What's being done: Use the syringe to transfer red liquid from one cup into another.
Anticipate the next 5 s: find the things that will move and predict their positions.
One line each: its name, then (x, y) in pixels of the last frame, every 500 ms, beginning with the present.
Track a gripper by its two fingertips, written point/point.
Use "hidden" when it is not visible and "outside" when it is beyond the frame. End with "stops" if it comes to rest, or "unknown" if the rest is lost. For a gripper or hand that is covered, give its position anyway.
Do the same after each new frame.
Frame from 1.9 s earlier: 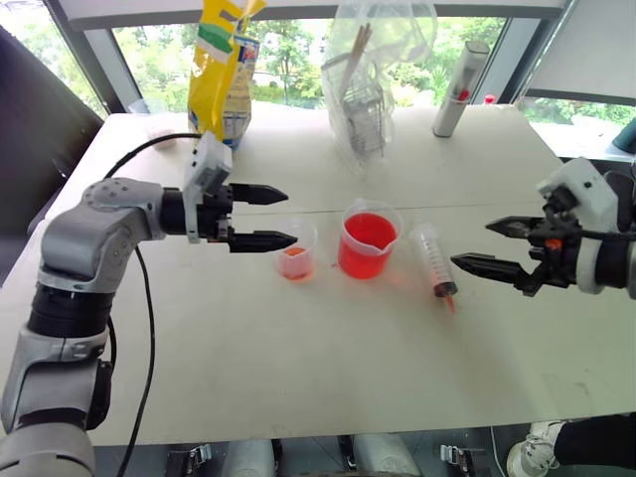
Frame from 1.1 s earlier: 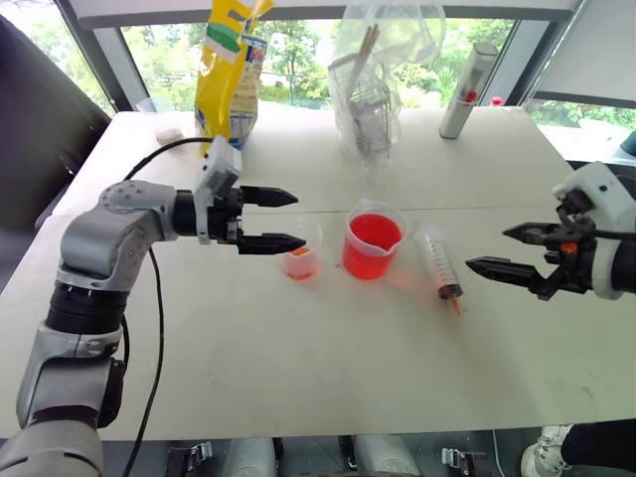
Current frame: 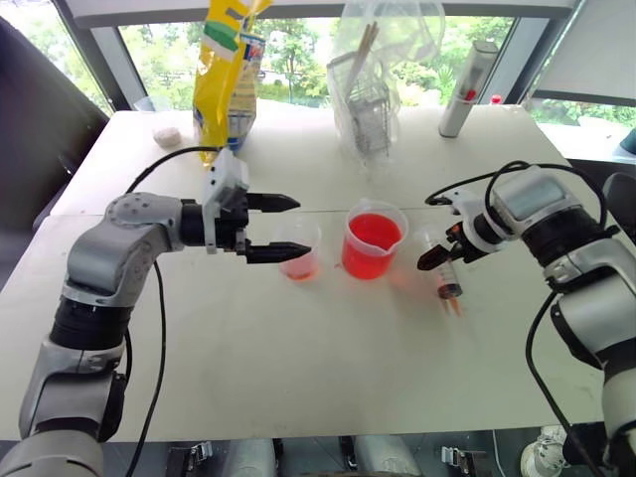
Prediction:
clear plastic syringe: (439, 264) (454, 263) (457, 139) (400, 158) (375, 182) (373, 190) (373, 192) (374, 190) (375, 190) (375, 189) (366, 190)
left gripper: (301, 205)/(312, 248) (295, 201)/(308, 244) (298, 165)/(309, 210) (322, 127)/(332, 173) (356, 116)/(365, 162) (371, 127)/(381, 158) (373, 135)/(384, 151) (375, 131)/(387, 144) (376, 128)/(387, 141) (376, 125)/(387, 139) (358, 93)/(373, 129)
right gripper: (417, 266)/(424, 257) (431, 262)/(440, 245) (434, 142)/(459, 122) (377, 161)/(409, 144) (353, 183)/(383, 169) (351, 192)/(381, 179) (352, 195)/(381, 182) (354, 193)/(384, 182) (354, 198)/(384, 185) (355, 199)/(384, 187) (347, 204)/(375, 190)

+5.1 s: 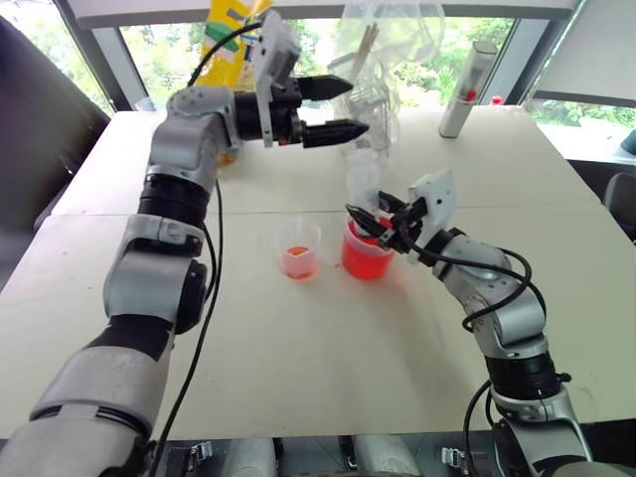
clear plastic syringe: (364, 191) (362, 187) (366, 109) (323, 151) (297, 177) (297, 180) (294, 188) (293, 194) (292, 199) (292, 188) (291, 171)
left gripper: (354, 85)/(370, 126) (284, 68)/(305, 107) (273, 134)/(288, 175) (268, 102)/(285, 144) (278, 84)/(293, 121) (303, 110)/(309, 128) (303, 132)/(306, 140) (302, 144)/(304, 152) (302, 151)/(305, 159) (280, 138)/(293, 161) (259, 155)/(275, 188)
right gripper: (345, 205)/(373, 191) (343, 201)/(372, 185) (338, 129)/(376, 111) (300, 167)/(332, 151) (277, 190)/(305, 175) (278, 194)/(305, 178) (275, 201)/(302, 185) (273, 202)/(300, 186) (272, 206)/(299, 190) (272, 192)/(300, 177) (269, 176)/(300, 162)

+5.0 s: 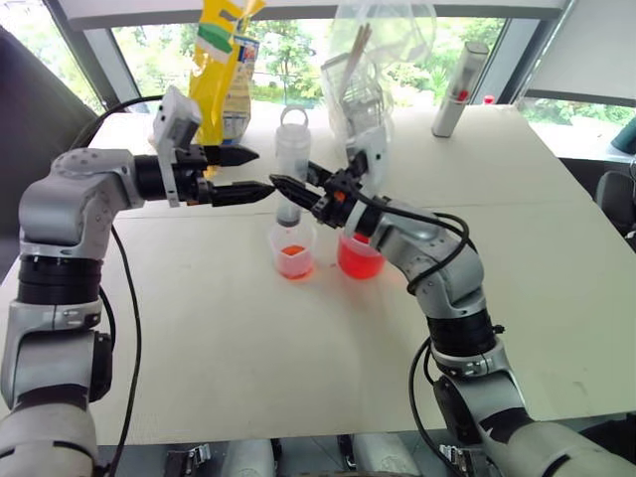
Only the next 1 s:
clear plastic syringe: (291, 171) (394, 95) (440, 215)
left gripper: (259, 155)/(275, 188) (265, 164)/(280, 199) (274, 182)/(288, 217)
right gripper: (269, 176)/(300, 162) (371, 102)/(396, 91) (419, 211)/(430, 203)

